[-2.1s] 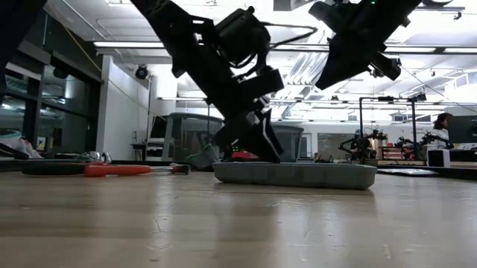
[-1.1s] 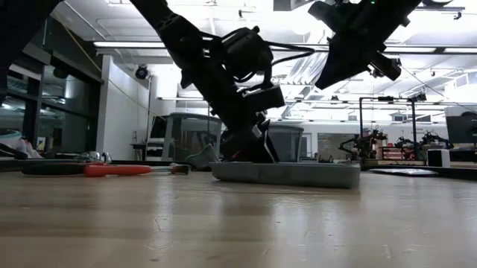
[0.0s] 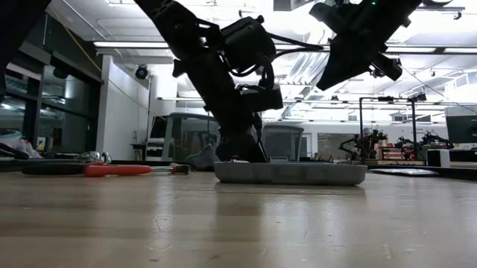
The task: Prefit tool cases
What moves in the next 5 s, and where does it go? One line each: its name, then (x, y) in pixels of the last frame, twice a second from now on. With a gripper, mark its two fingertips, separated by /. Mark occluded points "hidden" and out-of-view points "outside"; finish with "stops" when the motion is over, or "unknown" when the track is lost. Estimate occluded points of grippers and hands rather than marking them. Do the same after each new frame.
gray plastic tool case: (290, 173) (267, 172) (258, 172) (257, 171) (255, 167) (239, 171) (236, 172) stops
silver metal socket extension: (240, 162) (226, 160) (221, 159) (221, 158) (221, 155) (218, 149) (194, 139) (123, 143) (96, 159) (93, 163) (93, 163)
red-handled ratchet wrench: (136, 170) (136, 170) (136, 170) (136, 170) (136, 170) (127, 170) stops
robot's left gripper: (260, 173)/(260, 175) (239, 148)/(239, 148) (238, 153)/(238, 154) (240, 152)/(240, 158) (236, 170)/(236, 176) (225, 159)/(225, 160) (201, 137)/(201, 137) (133, 151)/(133, 152) (101, 170)/(104, 171) (139, 147)/(143, 146) (194, 125)/(196, 118)
robot's right gripper: (320, 89)/(320, 89) (322, 90)/(322, 90) (322, 89)/(322, 89) (323, 90)/(323, 90) (323, 90)/(323, 90) (324, 91)/(324, 91) (325, 92)/(325, 92) (325, 92)/(325, 92) (325, 91)/(325, 91) (323, 90)/(323, 90) (286, 112)/(286, 112)

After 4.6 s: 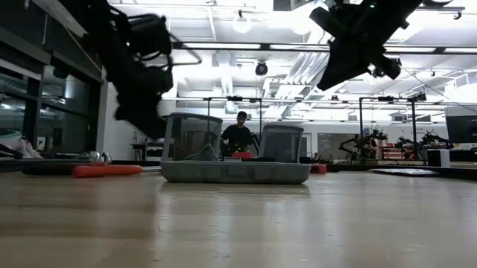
gray plastic tool case: (236, 172) (236, 172) (236, 172) (236, 172) (230, 172) (232, 173) (226, 173) (233, 173) (239, 173) stops
red-handled bit screwdriver: hidden hidden hidden hidden (209, 147) (220, 165) (208, 175) (216, 175) (224, 174) (226, 174) (213, 162)
robot's left gripper: (159, 139)/(163, 135) (191, 134)/(193, 127) (198, 141)/(198, 132) (202, 141)/(202, 132) (202, 140)/(203, 132) (198, 136)/(196, 125) (215, 113)/(216, 98) (198, 120)/(202, 104) (216, 131)/(230, 112) (218, 154)/(237, 147) (196, 213)/(216, 213)
robot's right gripper: (320, 89)/(320, 89) (277, 120)/(277, 120) (263, 140)/(263, 140) (273, 152)/(273, 152) (288, 180)/(288, 180) (289, 191)/(289, 191) (276, 184)/(276, 184) (289, 163)/(289, 163) (314, 115)/(314, 115) (352, 103)/(352, 103) (359, 106)/(359, 106)

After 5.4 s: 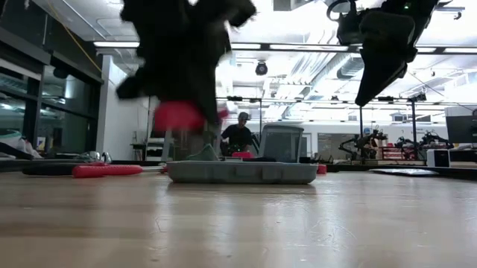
gray plastic tool case: (242, 173) (242, 173) (242, 173) (242, 173) (242, 173) (242, 173) (242, 173) (244, 173) (244, 172) (253, 166) (262, 160)
red-handled bit screwdriver: (192, 116) (141, 124) (95, 141) (78, 163) stops
robot's left gripper: (205, 133)/(213, 129) (126, 100)/(130, 101) (97, 149)/(99, 151) (99, 135)/(110, 138) (184, 120)/(188, 112) (203, 148)/(204, 145) (198, 166)/(194, 167) (199, 178)/(197, 179) (197, 178)/(198, 178) (218, 154)/(219, 153) (221, 151)/(222, 151)
robot's right gripper: (359, 106)/(359, 106) (344, 99)/(344, 99) (337, 98)/(337, 98) (322, 95)/(322, 95) (292, 128)/(292, 128) (285, 140)/(285, 140) (286, 140)/(286, 140) (286, 141)/(286, 141) (287, 141)/(287, 141) (290, 143)/(290, 143) (290, 168)/(290, 168)

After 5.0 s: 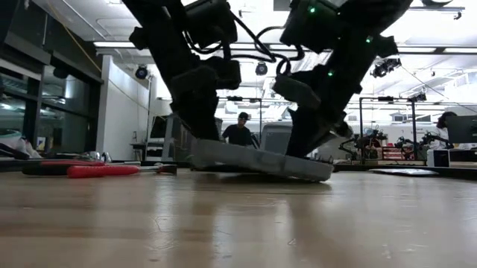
gray plastic tool case: (262, 160) (253, 173) (253, 173) (254, 173) (254, 173) (254, 173) (257, 173) (263, 173) stops
small red bit holder: hidden (222, 156) (202, 156) (181, 139) (121, 175) stops
robot's left gripper: (221, 151)/(222, 151) (224, 148)/(224, 148) (205, 149)/(205, 149) (180, 130)/(180, 130) (117, 172)/(117, 172) (128, 155)/(127, 153) (190, 127)/(190, 126) (231, 145)/(233, 143) (252, 136)/(253, 134) (253, 132)/(253, 128) (258, 162)/(260, 161)
robot's right gripper: (290, 168)/(290, 168) (287, 177)/(287, 177) (288, 178)/(288, 178) (290, 179)/(290, 179) (290, 179)/(290, 179) (290, 179)/(290, 179) (290, 168)/(290, 168) (285, 149)/(285, 149) (288, 150)/(288, 150) (288, 152)/(288, 152) (295, 154)/(295, 154)

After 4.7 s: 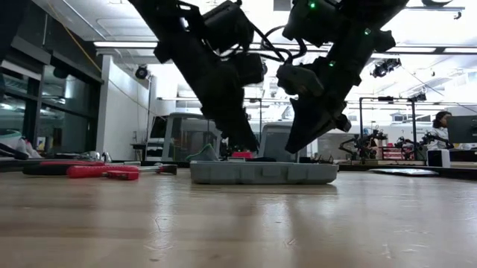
gray plastic tool case: (264, 173) (264, 173) (271, 173) (273, 173) (275, 173) (269, 174) (259, 174) (264, 174) (276, 174) (288, 173) (293, 173)
robot's left gripper: (255, 149)/(256, 145) (260, 172)/(261, 175) (260, 188)/(261, 189) (262, 187)/(263, 188) (259, 188)/(265, 189) (262, 156)/(264, 150) (206, 124)/(206, 114) (180, 161)/(182, 154) (191, 171)/(194, 164) (211, 175)/(216, 166) (210, 180)/(216, 173)
robot's right gripper: (290, 152)/(290, 152) (295, 154)/(295, 154) (303, 158)/(303, 158) (307, 160)/(307, 160) (306, 159)/(306, 159) (288, 149)/(289, 150) (271, 134)/(276, 140) (275, 133)/(279, 140) (275, 133)/(279, 140) (270, 145)/(272, 149) (296, 168)/(295, 168)

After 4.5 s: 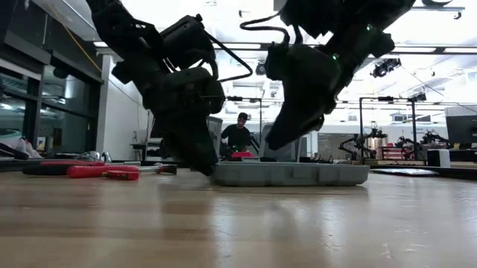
gray plastic tool case: (288, 173) (293, 173) (298, 173) (303, 173) (307, 174) (311, 174) (314, 174) (314, 174) (312, 175) (308, 177) (304, 179)
robot's left gripper: (211, 175)/(216, 166) (210, 180)/(216, 173) (218, 175)/(224, 167) (219, 174)/(225, 166) (218, 174)/(224, 167) (248, 146)/(253, 137) (252, 148)/(256, 142) (268, 170)/(272, 166) (262, 187)/(267, 183) (249, 196)/(253, 193) (235, 207)/(237, 203)
robot's right gripper: (270, 145)/(272, 149) (296, 168)/(295, 168) (296, 183)/(293, 182) (307, 188)/(306, 188) (300, 145)/(300, 145) (300, 144)/(301, 146) (303, 163)/(303, 165) (312, 187)/(312, 187) (308, 161)/(309, 162) (318, 151)/(319, 151) (331, 172)/(334, 172)

